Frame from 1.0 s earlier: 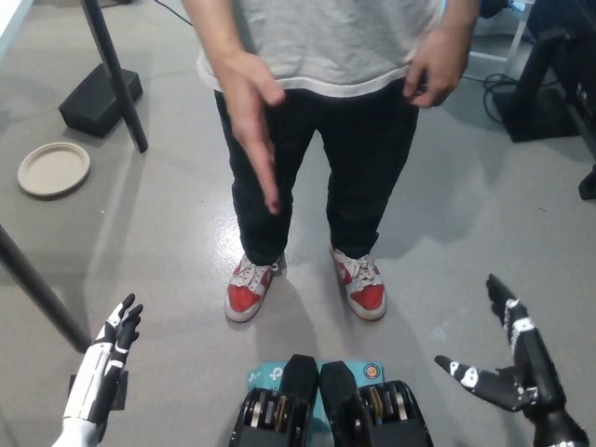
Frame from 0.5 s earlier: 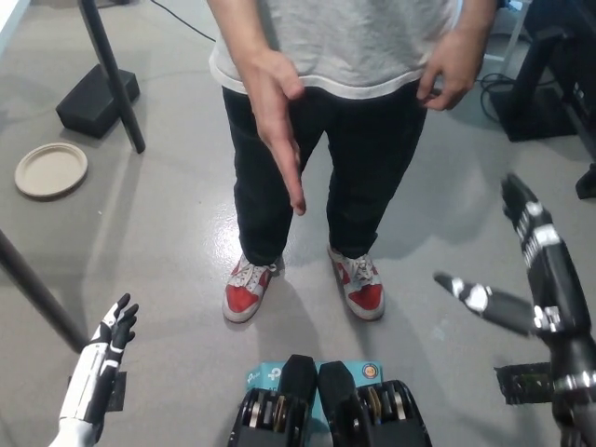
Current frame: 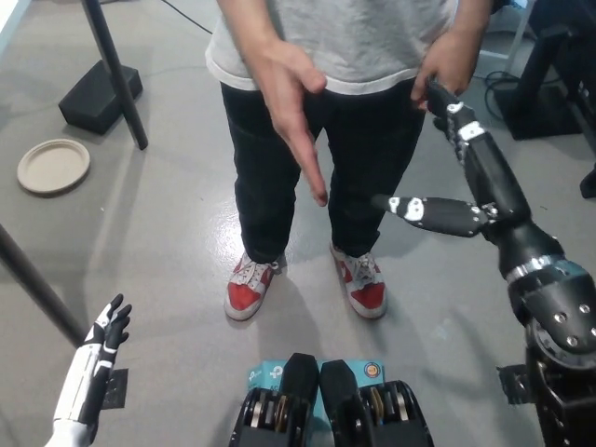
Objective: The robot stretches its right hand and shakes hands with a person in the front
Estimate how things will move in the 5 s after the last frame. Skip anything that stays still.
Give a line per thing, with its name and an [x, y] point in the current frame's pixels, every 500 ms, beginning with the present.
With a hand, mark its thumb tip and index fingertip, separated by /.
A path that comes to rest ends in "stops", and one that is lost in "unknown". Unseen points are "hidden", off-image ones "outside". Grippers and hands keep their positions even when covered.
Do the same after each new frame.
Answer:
left robot hand: [109, 305]/[121, 296] [110, 302]/[121, 292] [111, 297]/[122, 288] [111, 294]/[122, 284] [113, 290]/[125, 279] [114, 289]/[126, 278] [113, 288]/[125, 278] stops
right robot hand: [373, 200]/[431, 81] [331, 188]/[372, 79] [299, 175]/[329, 71] [272, 159]/[297, 63] [287, 116]/[301, 52] [301, 80]/[315, 12] [347, 23]/[380, 0] [340, 99]/[356, 57] [328, 101]/[334, 47] [345, 14]/[396, 0] [359, 39]/[405, 0]
human hand on the left: [320, 87]/[323, 204] [345, 98]/[350, 206] [372, 119]/[381, 211] [384, 108]/[393, 124] [376, 106]/[386, 127] [401, 93]/[405, 109] [479, 46]/[474, 28] [428, 98]/[437, 102] [408, 102]/[420, 116] [470, 52]/[458, 23] [490, 66]/[480, 39]
human hand on the right: [415, 100]/[424, 108] [425, 92]/[437, 100] [436, 88]/[445, 92] [434, 84]/[442, 88] [432, 83]/[441, 87] [431, 81]/[441, 84] outside [440, 75]/[445, 80] [437, 75]/[445, 79] [440, 65]/[451, 72] [447, 51]/[455, 59]

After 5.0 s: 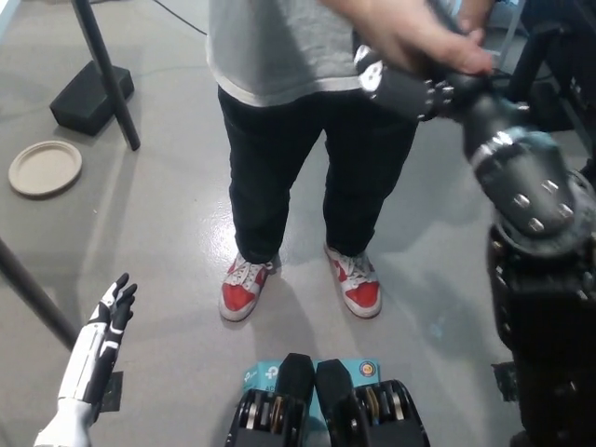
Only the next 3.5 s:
left robot hand: [116, 284]/[128, 275] [116, 280]/[127, 271] [116, 272]/[128, 262] [117, 271]/[129, 262] [121, 276]/[132, 266] [122, 289]/[133, 279] [122, 306]/[133, 296] [123, 318]/[134, 309]
right robot hand: [359, 39]/[405, 0] [331, 133]/[339, 83] [329, 135]/[340, 62] [385, 175]/[416, 56] [450, 311]/[494, 219] [455, 354]/[500, 275] [455, 364]/[501, 286] [456, 373]/[503, 294]
human hand on the left: [490, 66]/[480, 39] [408, 120]/[424, 134] [393, 110]/[421, 142] [364, 88]/[400, 187] [314, 34]/[334, 153] [239, 53]/[236, 115] outside outside
human hand on the right: [447, 51]/[455, 59] [434, 83]/[444, 87] [444, 66]/[453, 71] [441, 65]/[450, 72] [421, 85]/[430, 90] [410, 90]/[420, 95] [378, 78]/[393, 88] [356, 67]/[372, 79]

